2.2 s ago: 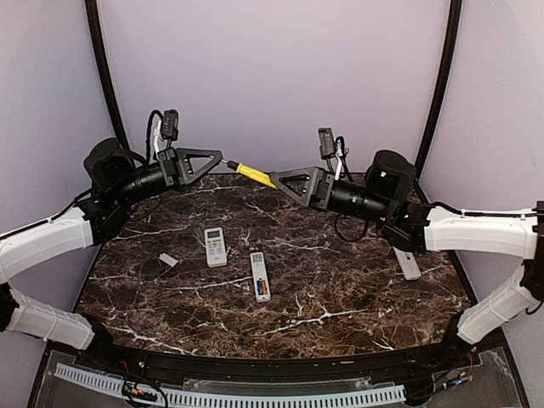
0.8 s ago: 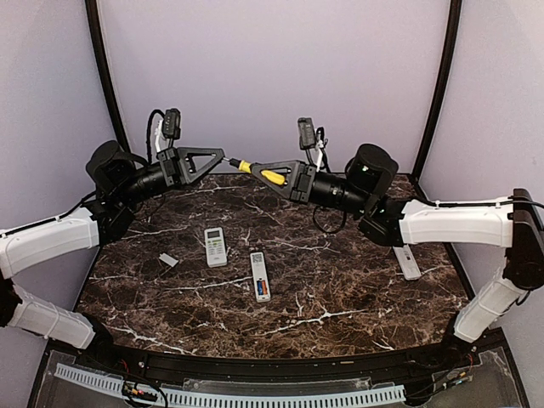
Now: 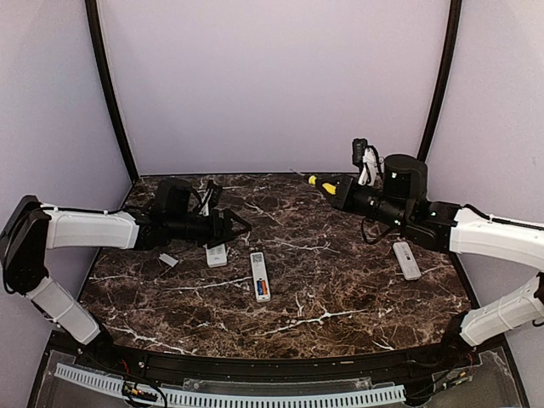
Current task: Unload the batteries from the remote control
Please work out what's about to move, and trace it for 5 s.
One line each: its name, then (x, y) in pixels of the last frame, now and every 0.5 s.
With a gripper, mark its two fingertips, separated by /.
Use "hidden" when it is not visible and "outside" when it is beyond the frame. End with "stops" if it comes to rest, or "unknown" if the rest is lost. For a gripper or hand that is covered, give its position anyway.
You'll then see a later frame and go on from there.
yellow-handled screwdriver: (321, 184) (327, 191) (327, 190) (328, 191) (331, 193) (332, 199) (317, 229) (305, 247) (299, 255) (294, 259) (290, 267)
blue battery: (259, 287) (259, 287) (259, 287) (255, 285) (251, 279) stops
orange battery: (264, 287) (264, 287) (264, 287) (259, 287) (253, 283) stops
robot's left gripper: (235, 236)/(250, 228) (249, 258)/(266, 250) (248, 263)/(266, 256) (263, 259)/(278, 255) (275, 266)/(288, 265) (262, 248)/(279, 252) (230, 278)/(248, 286) (233, 275)/(250, 286) (237, 276)/(252, 288) (245, 282)/(258, 293) (247, 283)/(257, 293)
robot's right gripper: (317, 184)/(320, 184) (324, 190)/(327, 191) (326, 189)/(329, 190) (326, 189)/(329, 190) (328, 192)/(331, 192) (334, 196)/(337, 197) (316, 230)/(320, 230) (304, 245)/(308, 245) (297, 255)/(300, 255) (293, 259)/(296, 259) (289, 269)/(293, 269)

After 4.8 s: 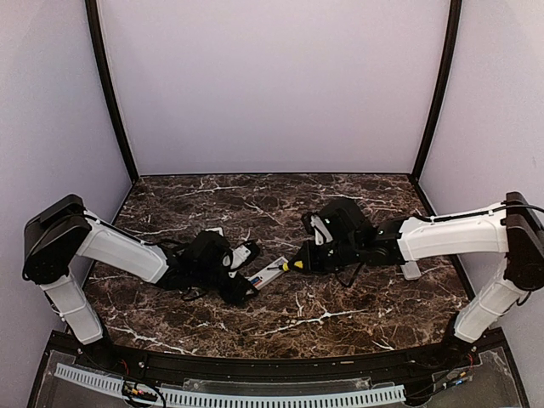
yellow-handled screwdriver: (292, 266) (287, 269) (284, 269) (283, 271) (283, 272) (283, 272) (283, 272) (282, 272) (280, 272) (272, 272) (278, 267)
robot's right gripper: (290, 266)/(293, 266) (286, 269)/(289, 270) (282, 269)/(285, 269) (282, 272)/(285, 273) (281, 273)/(284, 273) (280, 273)/(283, 273) (280, 273)/(283, 274) (279, 273)/(282, 274) (279, 273)/(282, 274) (270, 273)/(273, 274) (279, 266)/(282, 267)

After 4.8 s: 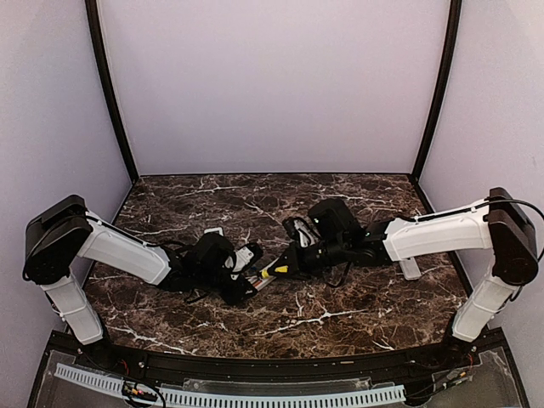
yellow-handled screwdriver: (272, 272) (285, 260) (292, 256) (285, 269) (283, 274) stops
robot's left gripper: (247, 284)/(256, 292) (238, 272)/(256, 286) (221, 235)/(242, 241) (227, 268)/(240, 270) (231, 280)/(240, 281) (234, 284)/(242, 285) (235, 287)/(242, 287) (237, 286)/(243, 287) stops
robot's right gripper: (271, 273)/(273, 273) (286, 258)/(290, 259) (291, 257)/(294, 257) (284, 273)/(287, 273) (282, 274)/(285, 274) stops

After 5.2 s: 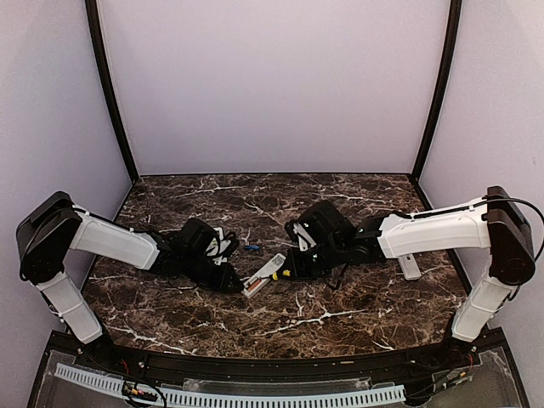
yellow-handled screwdriver: (280, 275) (280, 275) (279, 275) (277, 270) (286, 263) (291, 263) (293, 263) (294, 265) (291, 271) (289, 274) (286, 278)
white remote with open battery compartment: (264, 275) (264, 275) (261, 275) (258, 275) (260, 277) (261, 278) (264, 278) (267, 280) (269, 287) stops
robot's left gripper: (239, 287)/(243, 288) (240, 287)/(243, 287) (241, 286)/(244, 286) (240, 282)/(245, 283) (235, 273)/(250, 275) (245, 286)/(267, 290) (244, 285)/(268, 295) (238, 285)/(258, 295) (223, 285)/(242, 293) (219, 277)/(236, 277) (227, 283)/(240, 281)
robot's right gripper: (279, 276)/(282, 276) (279, 276)/(282, 276) (277, 276)/(280, 276) (273, 276)/(276, 276) (286, 263)/(289, 264) (291, 263)/(294, 263) (292, 263)/(295, 264) (294, 264)/(297, 264) (290, 272)/(293, 272) (287, 274)/(291, 274) (285, 278)/(288, 279)

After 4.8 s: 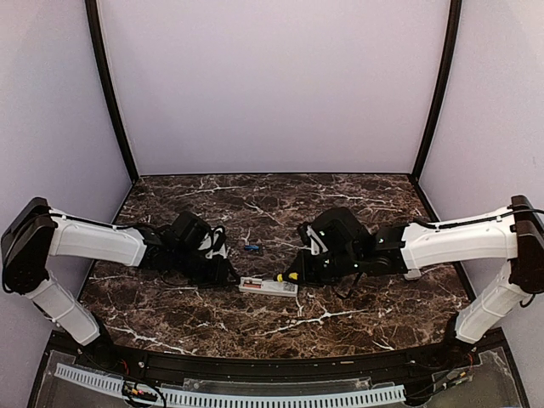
robot's left gripper: (226, 282)/(239, 280) (228, 284)/(240, 282) (232, 285)/(240, 284) (233, 283)/(240, 282) (236, 281)/(242, 280) stops

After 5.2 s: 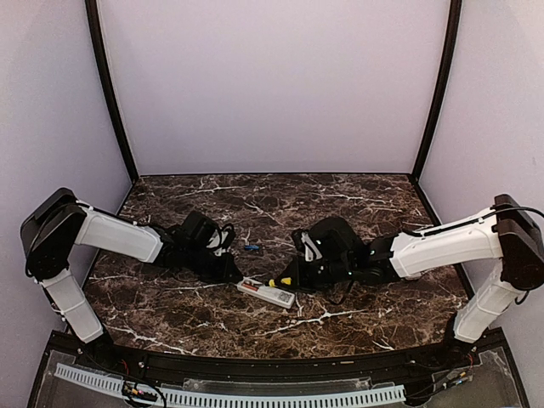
yellow-handled screwdriver: (279, 282) (277, 275) (281, 282) (281, 285) (280, 286) (280, 287) (280, 287) (280, 284) (275, 273) (279, 269) (279, 263)
robot's left gripper: (239, 279)/(242, 279) (239, 278)/(242, 278) (233, 282)/(240, 281) (232, 282)/(239, 282) (236, 282)/(241, 282) (239, 282)/(241, 281) (239, 280)/(241, 280) (239, 280)/(241, 280) (240, 279)/(241, 278) (229, 273)/(238, 272) (236, 282)/(246, 277)
robot's right gripper: (276, 282)/(279, 283) (272, 272)/(274, 273) (280, 283)/(283, 283) (281, 286)/(284, 287) (279, 286)/(282, 287) (278, 286)/(281, 287) (277, 287)/(281, 288) (279, 287)/(282, 288) (269, 269)/(271, 270) (283, 267)/(286, 267) (277, 272)/(280, 272)

